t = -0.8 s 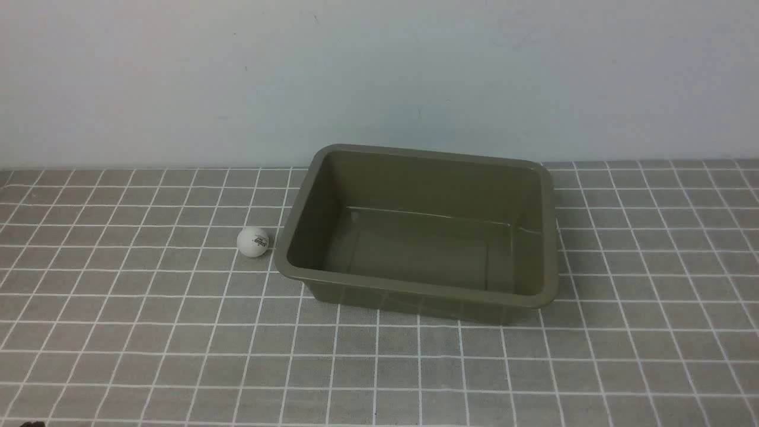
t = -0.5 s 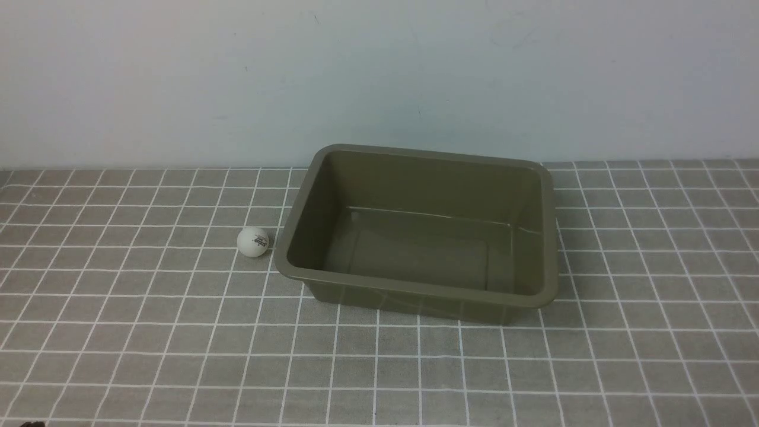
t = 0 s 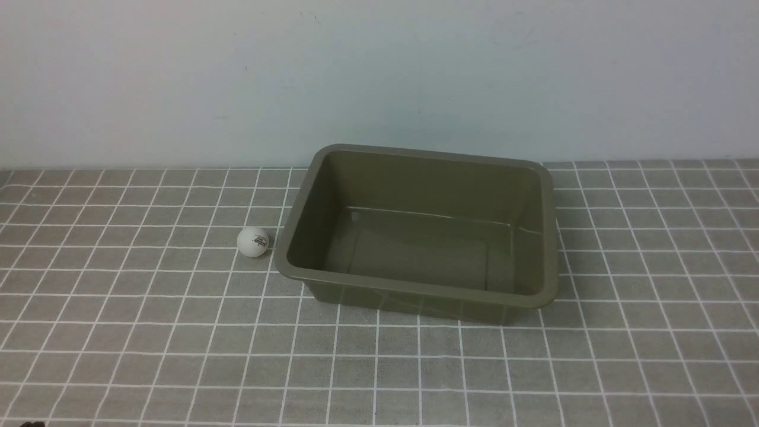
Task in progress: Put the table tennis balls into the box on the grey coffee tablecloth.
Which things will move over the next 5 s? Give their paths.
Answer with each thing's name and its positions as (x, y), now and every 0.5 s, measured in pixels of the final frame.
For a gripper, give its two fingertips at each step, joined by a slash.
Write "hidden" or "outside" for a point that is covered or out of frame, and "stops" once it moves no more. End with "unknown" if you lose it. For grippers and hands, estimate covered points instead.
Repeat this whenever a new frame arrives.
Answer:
white table tennis ball: (253, 242) (253, 242) (253, 242) (253, 242) (253, 242) (249, 242) (241, 242) hidden hidden (469, 250) (487, 252)
robot's left gripper: outside outside (47, 274)/(47, 274) (160, 231)/(160, 231) (216, 202)/(227, 204) (228, 239)/(263, 240) (224, 237)/(249, 240) (339, 177)/(364, 186) (373, 187)/(417, 200) (283, 20)/(283, 20) (104, 173)/(104, 173)

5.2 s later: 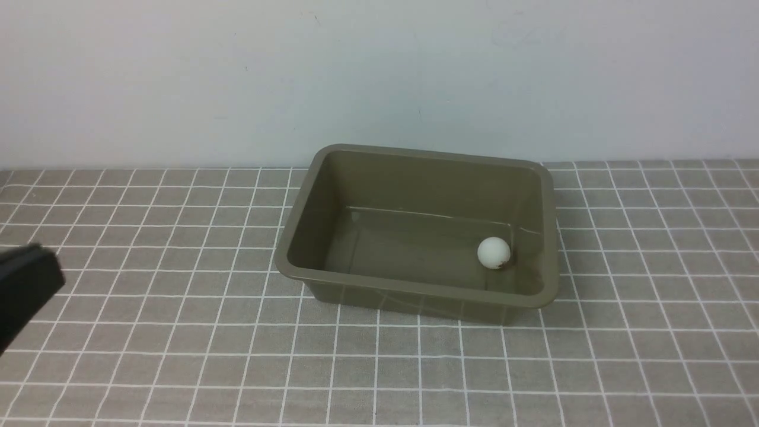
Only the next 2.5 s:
robot's left gripper: (55, 262)/(55, 262) (53, 324)/(53, 324) (58, 426)/(58, 426) outside stops

